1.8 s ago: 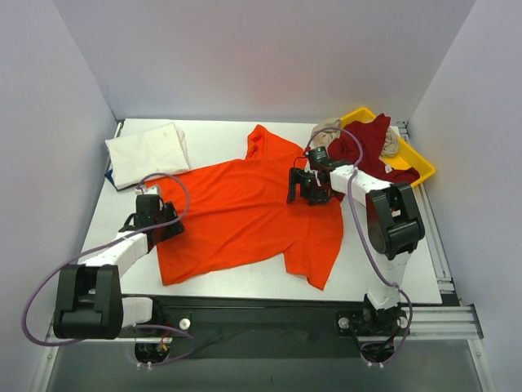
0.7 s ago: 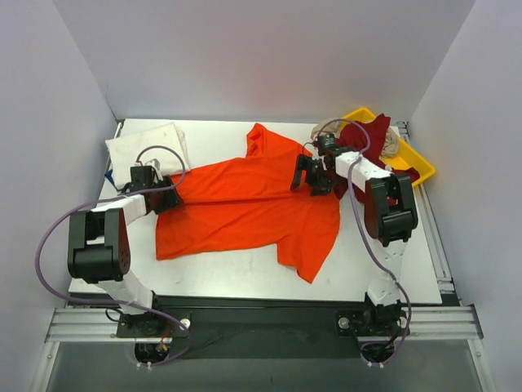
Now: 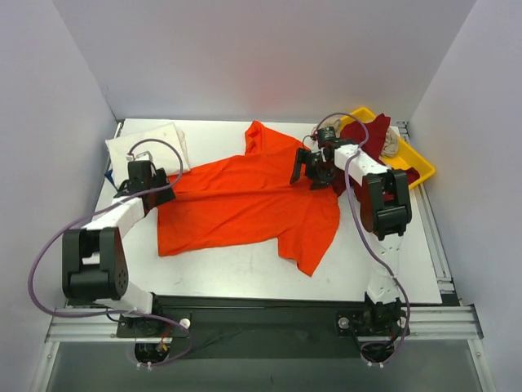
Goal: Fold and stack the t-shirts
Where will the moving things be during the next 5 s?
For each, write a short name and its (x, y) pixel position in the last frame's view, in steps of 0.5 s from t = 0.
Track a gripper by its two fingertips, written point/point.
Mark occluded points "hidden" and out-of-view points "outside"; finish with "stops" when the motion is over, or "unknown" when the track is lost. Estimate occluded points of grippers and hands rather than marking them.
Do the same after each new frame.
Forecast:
robot's left gripper: (158, 199)/(172, 194) (153, 222)/(170, 215) (155, 229)/(171, 222) (160, 251)/(171, 243) (157, 258)/(164, 250) (158, 260)/(164, 253) (158, 253)/(164, 246) (163, 247)/(163, 247) (164, 253)/(164, 253) stops
robot's right gripper: (291, 182)/(311, 188) (289, 179)/(309, 183) (286, 184)/(305, 188) (281, 187)/(301, 194) (284, 197)/(305, 204) (285, 194)/(307, 201) (291, 202)/(314, 208) (303, 247)/(327, 250) (311, 269)/(326, 270) (311, 272)/(318, 273) (314, 273)/(317, 273)

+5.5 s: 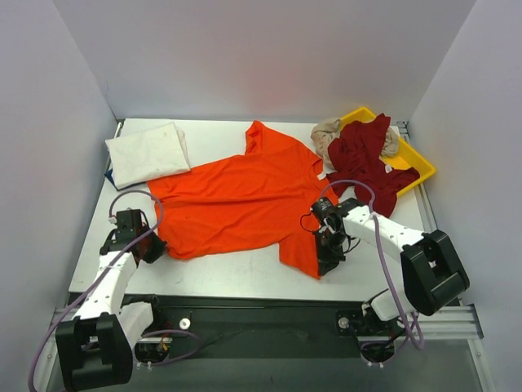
orange t-shirt: (254, 203) (252, 209) (250, 215) (247, 211) (246, 205) (244, 201) stops
robot's left gripper: (167, 249)/(167, 249) (162, 248)/(162, 248) (160, 261)/(160, 261) (166, 249)/(166, 249) (161, 241)/(161, 241) (156, 242)/(156, 242) (155, 242)/(155, 242) (142, 232)/(151, 221) (168, 246)/(178, 235) (172, 249)/(182, 237) (173, 249)/(182, 236)
robot's right gripper: (319, 274)/(322, 274) (329, 280)/(332, 280) (334, 277)/(337, 277) (318, 230)/(321, 230) (306, 195)/(309, 196) (305, 175)/(308, 175) (306, 171)/(308, 172) (291, 165)/(307, 171) (321, 199)/(340, 204) (338, 214)/(352, 219) (336, 220)/(348, 224)

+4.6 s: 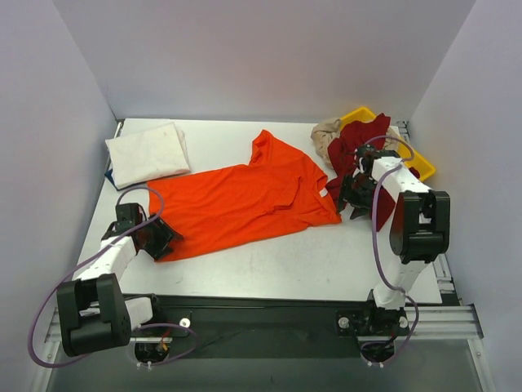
orange t-shirt: (244, 201) (244, 201) (244, 201) (245, 201) (246, 202) (246, 203) (246, 203) (250, 211) (257, 223) stops
robot's left gripper: (172, 249)/(182, 237) (173, 249)/(182, 236) (168, 248)/(177, 236) (166, 249)/(175, 236) (165, 248)/(174, 236) (163, 250)/(174, 237) (170, 232)/(183, 221) (181, 243)/(193, 232) (177, 261)/(188, 247) (177, 252)/(189, 239) (180, 255)/(193, 243)
robot's right gripper: (338, 213)/(351, 218) (336, 221)/(346, 225) (337, 223)/(340, 224) (343, 217)/(346, 218) (349, 219)/(352, 220) (340, 211)/(354, 214) (312, 206)/(324, 209) (312, 223)/(324, 226) (324, 256)/(336, 259) (309, 241)/(323, 243) (291, 241)/(303, 242)

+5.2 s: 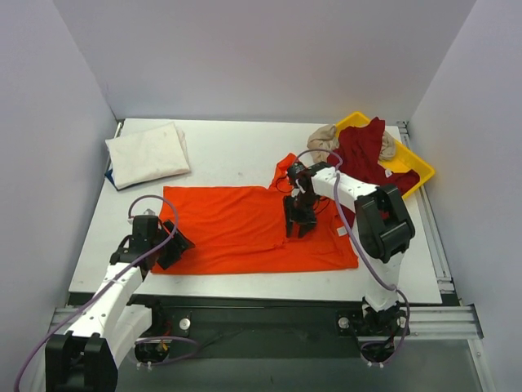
robot's left gripper: (180, 256)/(193, 244) (180, 257)/(193, 245) (180, 260)/(193, 248) (179, 261)/(193, 249) (179, 261)/(193, 249) (179, 261)/(193, 249) (179, 261)/(193, 249) (179, 261)/(193, 249) (177, 249)/(191, 237) (191, 243)/(205, 233) (185, 254)/(199, 239)
robot's right gripper: (287, 235)/(299, 236) (274, 228)/(285, 229) (282, 227)/(293, 228) (294, 228)/(306, 230) (289, 233)/(301, 235) (281, 236)/(293, 237) (270, 229)/(281, 230) (259, 213)/(273, 214) (281, 201)/(297, 204) (304, 235)/(321, 240) (304, 245)/(320, 251)

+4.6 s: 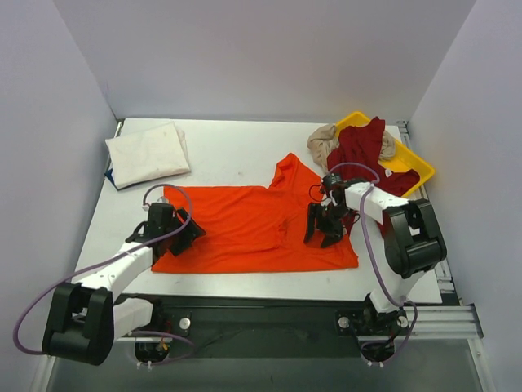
orange t-shirt: (258, 225) (256, 231) (257, 240) (257, 245) stops
robot's left gripper: (190, 245)/(204, 233) (184, 256)/(198, 240) (184, 258)/(197, 241) (182, 263)/(196, 245) (171, 245)/(187, 229) (168, 244)/(185, 228) (166, 247)/(184, 231) (162, 248)/(181, 232) (151, 233)/(169, 218) (154, 209)/(166, 203) (157, 202)/(165, 198)
robot's right gripper: (306, 241)/(322, 246) (304, 249)/(320, 255) (302, 264)/(318, 272) (304, 269)/(321, 276) (304, 209)/(321, 214) (296, 181)/(311, 183) (293, 173)/(306, 175) (297, 175)/(305, 176) (297, 172)/(304, 173) (298, 174)/(301, 175) (300, 177)/(302, 178)

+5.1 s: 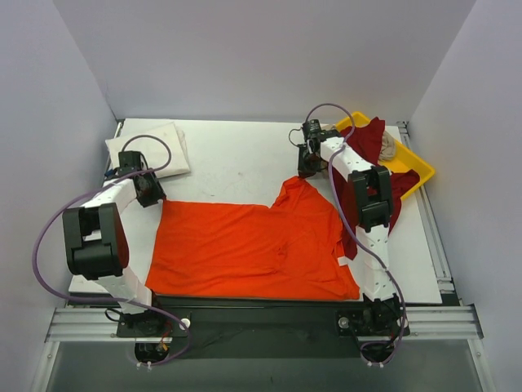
orange t-shirt: (257, 246) (257, 246) (256, 244) (254, 233) (253, 219) (251, 227) (248, 234) stops
robot's left gripper: (157, 202)/(165, 198) (162, 204)/(168, 201) (168, 202)/(168, 202) (167, 178)/(167, 178) (164, 174)/(164, 174) (157, 183)/(157, 183) (151, 199)/(151, 199) (142, 222)/(151, 217) (141, 223)/(155, 214) (152, 225)/(165, 217) (152, 225)/(165, 217)
robot's right gripper: (300, 178)/(302, 178) (300, 178)/(302, 179) (301, 179)/(304, 180) (313, 155)/(315, 156) (316, 147)/(319, 148) (324, 181)/(326, 182) (324, 214)/(326, 215) (322, 244)/(327, 245) (310, 231)/(323, 234) (288, 220)/(298, 223) (282, 230)/(288, 231)

